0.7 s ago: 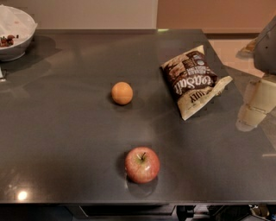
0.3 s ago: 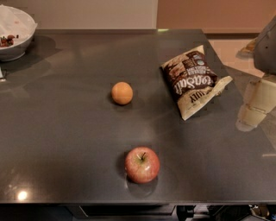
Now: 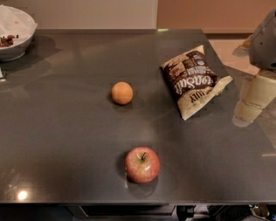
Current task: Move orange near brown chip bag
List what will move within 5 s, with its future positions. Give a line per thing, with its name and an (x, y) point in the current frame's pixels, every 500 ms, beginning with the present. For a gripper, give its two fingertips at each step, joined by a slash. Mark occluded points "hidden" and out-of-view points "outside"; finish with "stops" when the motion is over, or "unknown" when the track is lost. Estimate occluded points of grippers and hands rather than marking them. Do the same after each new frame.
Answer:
orange: (122, 93) (122, 93) (122, 93) (122, 93) (122, 93) (122, 93) (122, 93) (122, 93) (123, 91) (127, 86) (139, 84)
robot gripper: (240, 123)/(236, 53) (222, 106)/(220, 44) (197, 91)/(198, 37) (167, 90)/(169, 43) (147, 95)/(149, 51) (132, 102)/(132, 59) (125, 106)/(122, 65) (123, 105)/(121, 75) (124, 100)/(121, 78) (129, 94)/(125, 76) (140, 91)/(137, 74)

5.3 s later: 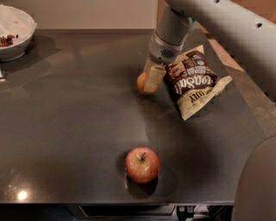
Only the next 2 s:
orange: (147, 83) (154, 85) (158, 85) stops
robot gripper: (149, 91)/(145, 73) (155, 92)/(152, 75) (160, 93)/(156, 76) (162, 92)/(160, 70) (168, 94)/(167, 54)

